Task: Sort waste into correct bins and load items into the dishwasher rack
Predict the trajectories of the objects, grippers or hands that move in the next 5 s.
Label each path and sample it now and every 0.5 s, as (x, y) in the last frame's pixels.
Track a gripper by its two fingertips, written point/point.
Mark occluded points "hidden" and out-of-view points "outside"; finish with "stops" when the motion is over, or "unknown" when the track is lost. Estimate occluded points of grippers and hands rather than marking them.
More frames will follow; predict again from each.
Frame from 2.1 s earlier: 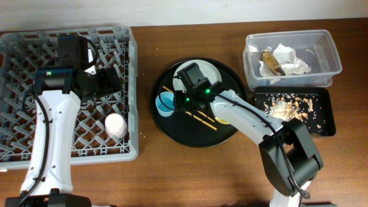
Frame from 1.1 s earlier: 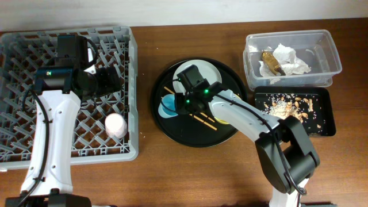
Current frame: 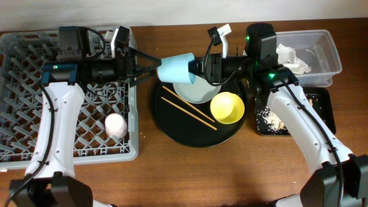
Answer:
light blue cup: (177, 68) (172, 63) (167, 58) (162, 56) (162, 60) (155, 73) (153, 76) (154, 75) (155, 72) (156, 69) (158, 67)
robot's left gripper: (155, 70)/(159, 61) (168, 73)/(165, 67) (169, 73)/(167, 68) (166, 70)/(165, 67) (156, 67)/(153, 61) (156, 68)/(152, 60) (164, 70)/(162, 64) (166, 71)/(162, 64) stops
robot's right gripper: (186, 67)/(186, 67) (168, 70)/(168, 70) (167, 66)/(167, 65) (167, 61)/(168, 60) (168, 60)/(168, 60) (160, 71)/(160, 70) (158, 71)/(158, 71) (158, 69)/(158, 69) (161, 66)/(161, 66) (162, 62)/(162, 62) (166, 60)/(166, 60)

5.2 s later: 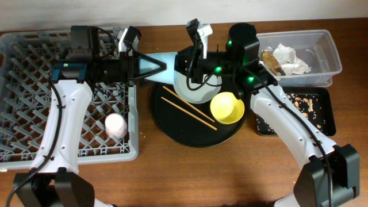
light blue cup: (159, 67) (160, 68) (161, 67) (152, 62) (130, 77) (122, 84) (115, 90) (114, 92) (118, 93) stops
robot's left gripper: (166, 71)/(164, 65) (167, 71)/(165, 66) (166, 70)/(164, 66) (156, 65)/(156, 61) (122, 80)/(135, 73) (96, 89)/(113, 82) (102, 88)/(120, 85) (104, 91)/(121, 88) (103, 94)/(128, 90) (102, 91)/(131, 86) (123, 77)/(152, 75)
robot's right gripper: (165, 62)/(165, 62) (166, 69)/(166, 66) (167, 73)/(169, 65) (181, 69)/(183, 58) (203, 73)/(209, 69) (193, 86)/(208, 80) (194, 86)/(209, 80) (194, 86)/(209, 80) (194, 86)/(209, 80) (198, 91)/(216, 88) (232, 94)/(252, 97)

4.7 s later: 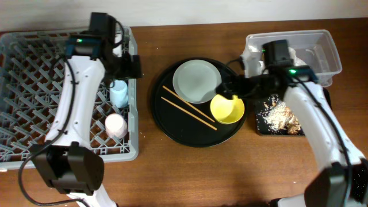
yellow bowl: (227, 108) (227, 108) (227, 108) (227, 108) (223, 106) (179, 65) (145, 51) (115, 47) (101, 46) (108, 51) (115, 55)
robot's left gripper: (111, 77)/(140, 73) (133, 75)/(161, 72) (199, 95)/(224, 99) (209, 107)/(221, 109) (213, 111)/(213, 111) (153, 56)/(153, 56) (102, 30)/(102, 30) (86, 41)/(86, 41) (89, 43)/(89, 43) (97, 42)/(109, 45) (116, 41)/(131, 49)
robot's right gripper: (219, 91)/(239, 92) (231, 94)/(252, 96) (263, 75)/(292, 85) (275, 80)/(304, 93) stops

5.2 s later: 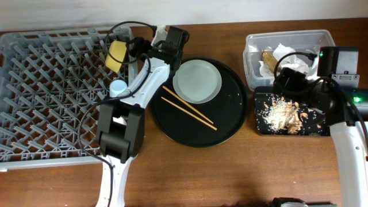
pale grey plate: (197, 81) (197, 81) (197, 81) (197, 81) (197, 81) (201, 79) hidden hidden hidden (67, 34) (72, 39)
robot's left gripper: (129, 44)/(144, 53) (170, 69)/(188, 70) (174, 79)/(187, 77) (171, 77)/(183, 75) (173, 76)/(182, 74) (179, 78)/(179, 78) (156, 39)/(156, 39) (91, 25)/(91, 25) (72, 24)/(72, 24) (52, 30)/(52, 30) (62, 27)/(62, 27)

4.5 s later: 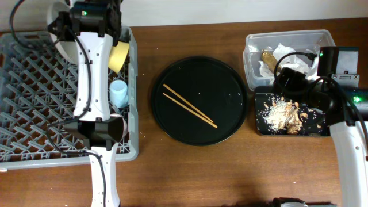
pale grey plate: (67, 34) (72, 39) (76, 44) (83, 50) (86, 52) stops
wooden chopstick: (188, 103) (188, 103) (188, 103) (188, 103) (188, 103) (188, 103) (188, 103) (188, 102) (188, 102) (189, 101) (153, 84)
wooden chopstick: (190, 110) (190, 110) (190, 110) (190, 110) (190, 110) (190, 110) (190, 110) (187, 110) (184, 110) stops
robot's left gripper: (52, 30)/(52, 30) (62, 27)/(62, 27) (62, 31)/(62, 31) (64, 37)/(82, 44) (74, 28)/(107, 30) (150, 53)/(177, 54) (179, 91)/(197, 88) (181, 99)/(194, 95) (185, 101)/(195, 98) (189, 98)/(189, 98) (181, 75)/(181, 75)

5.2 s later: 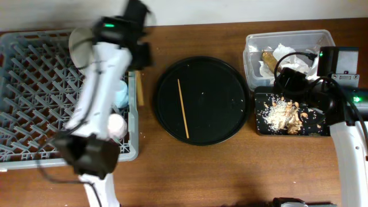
wooden chopstick: (139, 76) (105, 88) (82, 98) (99, 103) stops
wooden chopstick: (183, 109) (183, 109) (183, 109) (183, 109) (183, 109) (183, 109) (183, 109) (179, 100) (128, 91) (90, 95) (92, 110)
robot's left gripper: (137, 66)/(137, 66) (78, 77)/(78, 77) (71, 77)/(85, 78) (107, 67)/(117, 68) (172, 94)/(180, 93) (180, 105)/(187, 104) (181, 107)/(186, 106) (184, 105)/(184, 105) (130, 77)/(130, 77) (90, 92)/(90, 92) (77, 84)/(107, 83)

